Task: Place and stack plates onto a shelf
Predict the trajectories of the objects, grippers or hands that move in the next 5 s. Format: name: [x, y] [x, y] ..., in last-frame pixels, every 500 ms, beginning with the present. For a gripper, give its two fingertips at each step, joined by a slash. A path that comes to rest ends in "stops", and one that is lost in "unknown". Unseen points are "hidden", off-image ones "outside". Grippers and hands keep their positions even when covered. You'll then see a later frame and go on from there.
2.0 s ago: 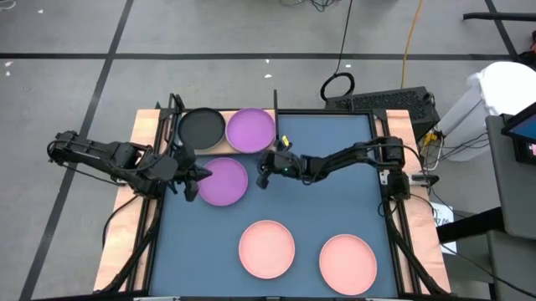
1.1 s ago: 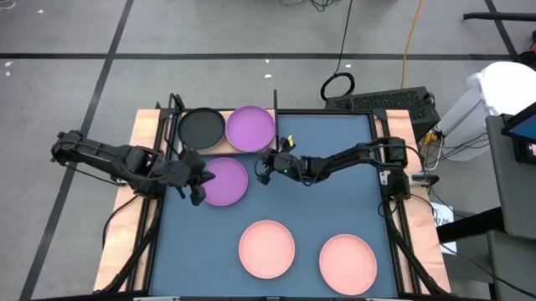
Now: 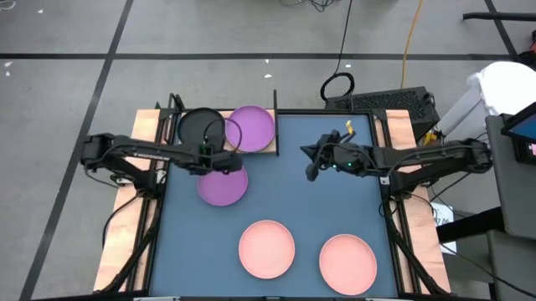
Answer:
robot's left gripper: [225, 152]/[226, 153] [224, 147]/[224, 147] [228, 151]/[229, 151] [227, 159]/[228, 159] [228, 192]/[229, 192] [217, 201]/[217, 202] [212, 200]/[217, 201] [195, 196]/[207, 193] [192, 194]/[204, 190] [190, 188]/[206, 183] [193, 194]/[209, 188]
robot's right gripper: [300, 148]/[300, 148] [303, 149]/[303, 149] [302, 151]/[302, 151] [301, 155]/[301, 155] [303, 170]/[303, 170] [310, 188]/[310, 188] [313, 197]/[313, 197] stops

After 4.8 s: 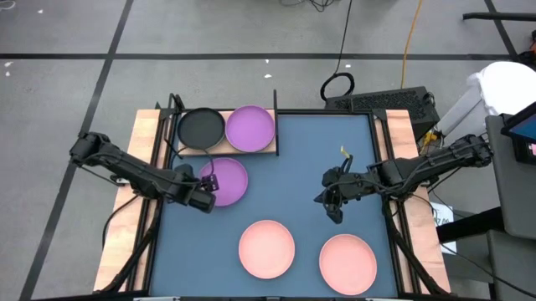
purple plate: [222, 181] [222, 181] [222, 181] [222, 181] [224, 183] [230, 186] [234, 189] [240, 192] [247, 196] [249, 199] [243, 189]
robot's left gripper: [191, 189]/[207, 184] [192, 193]/[207, 186] [190, 194]/[205, 188] [191, 196]/[206, 190] [199, 193]/[205, 191] [209, 191]/[210, 191] [211, 191]/[211, 191] [215, 190]/[216, 190] [223, 191]/[223, 191] [228, 190]/[228, 190] [221, 180]/[222, 180]
robot's right gripper: [314, 200]/[314, 200] [314, 200]/[314, 200] [314, 200]/[314, 200] [314, 200]/[314, 200] [314, 200]/[314, 200] [314, 200]/[314, 200] [314, 200]/[314, 200] [317, 200]/[317, 200] [319, 203]/[319, 203] [318, 216]/[318, 216] [318, 225]/[318, 225]

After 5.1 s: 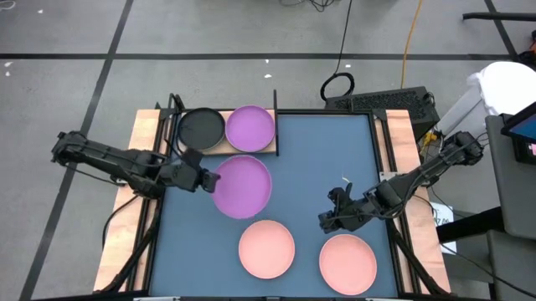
purple plate: [241, 186] [240, 162] [224, 128] [209, 114] [212, 112] [215, 112] [211, 115] [207, 118] [204, 121] [201, 126] [201, 128]
robot's left gripper: [220, 177]/[220, 177] [218, 160]/[218, 160] [203, 123]/[203, 123] [184, 120]/[185, 120] [189, 117]/[189, 117] [205, 131]/[206, 130] [198, 129]/[198, 128] [193, 136]/[193, 134] [186, 135]/[187, 134] [185, 137]/[188, 133] [189, 143]/[195, 138]
robot's right gripper: [320, 225]/[320, 225] [323, 225]/[323, 225] [324, 225]/[324, 225] [324, 225]/[324, 225] [327, 220]/[327, 220] [331, 209]/[331, 209] [336, 206]/[336, 206] stops

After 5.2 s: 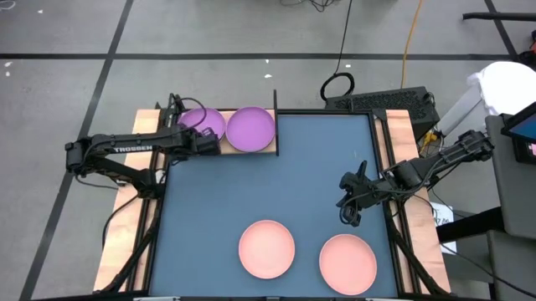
robot's left gripper: [192, 145]/[199, 141] [208, 140]/[216, 139] [208, 139]/[214, 138] [205, 145]/[205, 145] [199, 147]/[200, 147] [204, 148]/[204, 148] [221, 170]/[221, 170] [230, 199]/[230, 199] [229, 199]/[229, 199] [221, 210]/[221, 210] [219, 206]/[219, 206]
robot's right gripper: [337, 205]/[337, 205] [335, 202]/[335, 202] [331, 205]/[331, 205] [333, 215]/[333, 215] [333, 215]/[333, 215] [333, 215]/[333, 215] [324, 212]/[324, 212] [302, 227]/[302, 227] [295, 222]/[297, 221] [282, 219]/[290, 218] [284, 231]/[294, 226]

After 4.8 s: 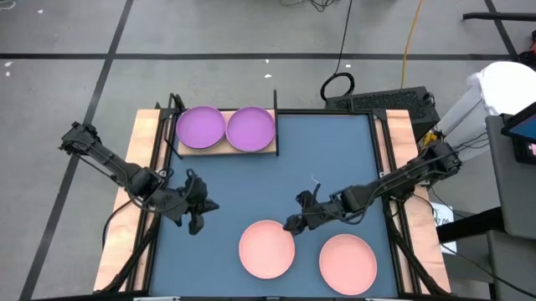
pink plate: [266, 249] [266, 249] [266, 249] [266, 249] [266, 249] [263, 247] [259, 222] [260, 183] [260, 142] [250, 115] [239, 100]
robot's left gripper: [219, 207]/[219, 208] [219, 207]/[219, 207] [216, 210]/[216, 210] [215, 209]/[215, 209] [215, 207]/[215, 207] [215, 207]/[215, 207] [216, 207]/[216, 208] [216, 206]/[216, 206] [216, 201]/[216, 201] [212, 189]/[212, 189] [212, 189]/[212, 189]
robot's right gripper: [283, 228]/[293, 224] [282, 235]/[291, 231] [285, 231]/[292, 229] [286, 231]/[291, 229] [282, 236]/[286, 234] [282, 234]/[282, 234] [280, 212]/[280, 212] [286, 180]/[286, 180] [288, 133]/[288, 133] [278, 103]/[278, 103] [263, 91]/[263, 91]

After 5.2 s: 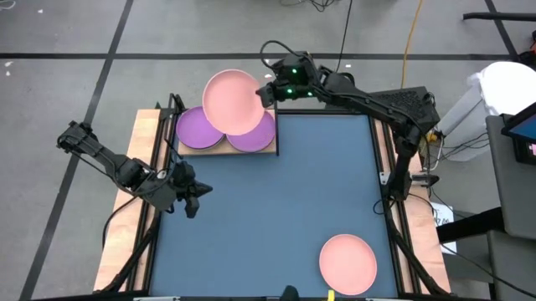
pink plate: [234, 102] [236, 106] [241, 115] [246, 120] [250, 122] [250, 125] stops
robot's left gripper: [212, 189]/[212, 189] [212, 189]/[212, 189] [212, 189]/[213, 189] [213, 186]/[213, 186] [213, 186]/[213, 186] [213, 186]/[213, 186] [213, 185]/[213, 185] [211, 177]/[212, 178] [211, 178]/[212, 181] [210, 186]/[212, 188] [209, 192]/[210, 195]
robot's right gripper: [257, 92]/[257, 92] [256, 93]/[256, 93] [256, 98]/[256, 98] [259, 102]/[260, 102] [260, 102]/[260, 102] [259, 102]/[260, 100] [259, 99]/[262, 95] [271, 145]/[273, 140] [290, 197]/[293, 192] [312, 228]/[313, 222] [339, 234]/[339, 227]

